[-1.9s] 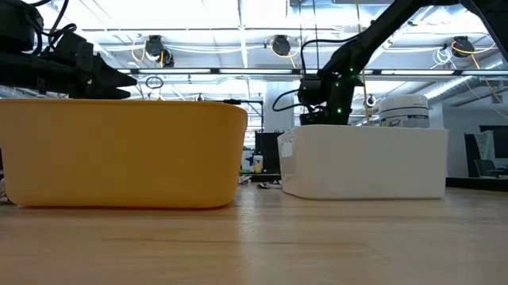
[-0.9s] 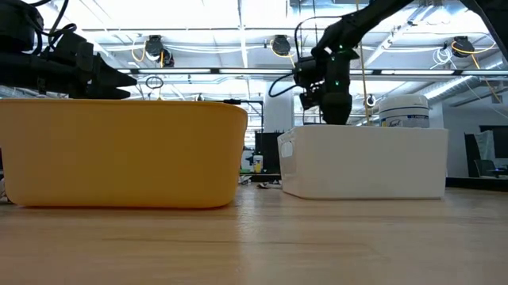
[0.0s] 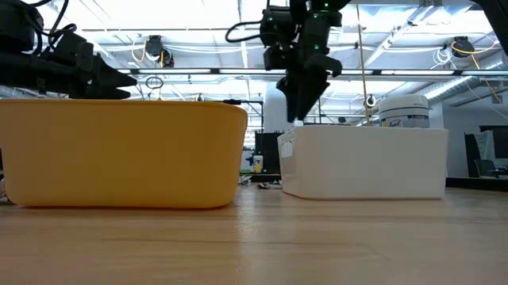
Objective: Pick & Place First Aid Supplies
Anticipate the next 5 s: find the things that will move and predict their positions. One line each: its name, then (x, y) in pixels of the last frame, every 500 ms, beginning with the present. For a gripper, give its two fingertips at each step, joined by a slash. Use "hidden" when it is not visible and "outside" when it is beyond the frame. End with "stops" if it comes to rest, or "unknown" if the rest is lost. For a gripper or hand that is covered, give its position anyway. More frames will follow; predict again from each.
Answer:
white and dark first aid packet: (270, 185) (270, 185) (270, 185) (270, 185) (266, 156) (280, 137) hidden hidden hidden hidden hidden
robot's right gripper: (302, 120)/(293, 121) (288, 164)/(279, 163) (285, 184)/(277, 182) (281, 183)/(280, 183) (273, 155)/(273, 155) (289, 135)/(289, 135) (306, 137)/(306, 137) (319, 156)/(319, 156) (326, 169)/(325, 168) (326, 144)/(322, 142) (322, 124)/(309, 122)

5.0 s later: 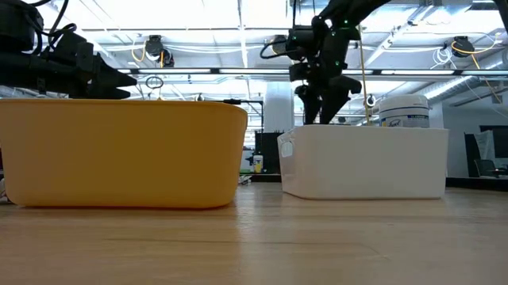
small white first aid packet: (244, 179) (244, 179) (244, 179) hidden hidden hidden hidden (280, 142) hidden hidden hidden
robot's right gripper: (322, 124)/(309, 122) (290, 128)/(277, 126) (255, 154)/(245, 148) (256, 178)/(246, 172) (249, 178)/(247, 177) (229, 147)/(229, 147) (232, 117)/(232, 117) (287, 132)/(287, 132) (310, 132)/(310, 132) (322, 141)/(322, 141) (327, 144)/(326, 142)

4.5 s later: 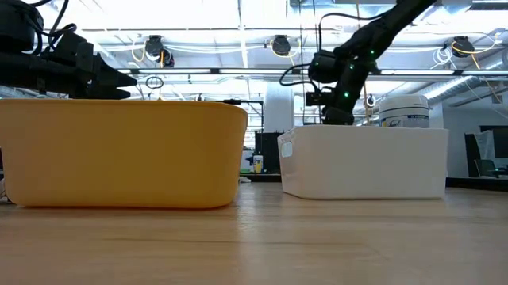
robot's left gripper: (132, 95)/(139, 83) (132, 95)/(139, 83) (132, 94)/(139, 82) (131, 96)/(138, 78) (140, 79)/(149, 63) (186, 91)/(195, 90) (202, 129)/(199, 131) (205, 164)/(196, 165) (210, 175)/(201, 176) (212, 176)/(203, 176) (204, 176)/(204, 176)
robot's right gripper: (322, 141)/(322, 141) (327, 144)/(326, 142) (323, 143)/(322, 140) (323, 143)/(323, 140) (320, 141)/(320, 139) (304, 115)/(305, 112) (299, 33)/(303, 34) (303, 26)/(307, 28) (302, 32)/(307, 35) (297, 32)/(300, 35) (294, 22)/(298, 25)

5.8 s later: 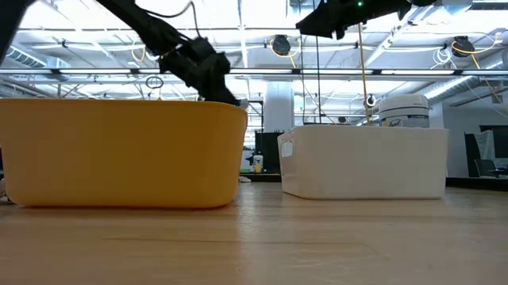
small white first aid packet: (240, 108) (253, 80) (265, 52) (273, 49) (287, 86) (302, 127) hidden hidden hidden hidden hidden
robot's left gripper: (242, 104)/(242, 104) (259, 50)/(259, 50) (267, 39)/(267, 39) (268, 37)/(268, 37) (249, 82)/(253, 73) (239, 92)/(246, 81) (223, 111)/(232, 103) (201, 134)/(210, 133) (209, 156)/(219, 155) (212, 178)/(223, 180) (215, 183)/(221, 184)
robot's right gripper: (293, 20)/(298, 24) (288, 14)/(289, 24) (266, 18)/(265, 29) (264, 25)/(264, 26) (282, 66)/(282, 66) (301, 128)/(301, 128) (304, 133)/(306, 132) (286, 112)/(290, 112) (282, 96)/(285, 97) (279, 88)/(283, 89) (281, 78)/(284, 79)

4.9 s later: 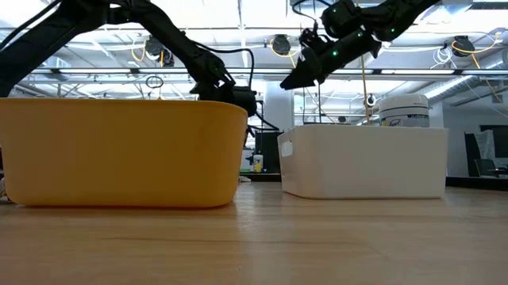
small white first aid packet: hidden hidden hidden hidden (253, 65) (260, 55) (262, 59) (301, 118) hidden hidden hidden
robot's left gripper: (213, 182)/(221, 184) (215, 179)/(215, 179) (217, 143)/(217, 143) (237, 103)/(237, 103) (256, 69)/(256, 69) (263, 60)/(263, 60) (263, 62)/(263, 59) (253, 86)/(258, 73) (251, 89)/(258, 74) (228, 114)/(241, 108) (221, 133)/(234, 134)
robot's right gripper: (280, 82)/(284, 83) (280, 70)/(284, 71) (281, 72)/(284, 73) (276, 62)/(278, 68) (261, 45)/(264, 53) (257, 41)/(258, 50) (259, 49)/(259, 49) (295, 106)/(295, 106) (307, 115)/(307, 114) (307, 116)/(309, 113) (299, 108)/(303, 105)

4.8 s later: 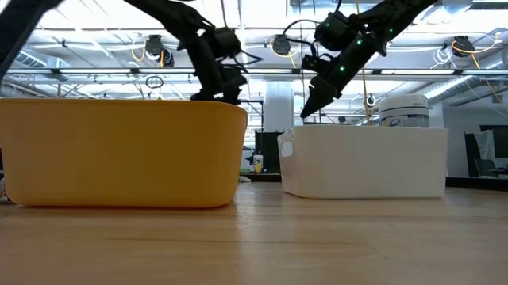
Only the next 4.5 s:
robot's left gripper: (225, 124)/(238, 122) (222, 149)/(237, 150) (226, 169)/(241, 172) (232, 173)/(245, 174) (239, 175)/(239, 176) (234, 161)/(234, 161) (232, 122)/(232, 122) (253, 93)/(253, 93) (265, 81)/(265, 81) (272, 72)/(272, 71)
robot's right gripper: (302, 111)/(305, 108) (298, 107)/(302, 104) (296, 105)/(299, 103) (291, 100)/(294, 98) (284, 91)/(288, 90) (282, 87)/(285, 86) (279, 85)/(282, 85) (271, 75)/(270, 75) stops

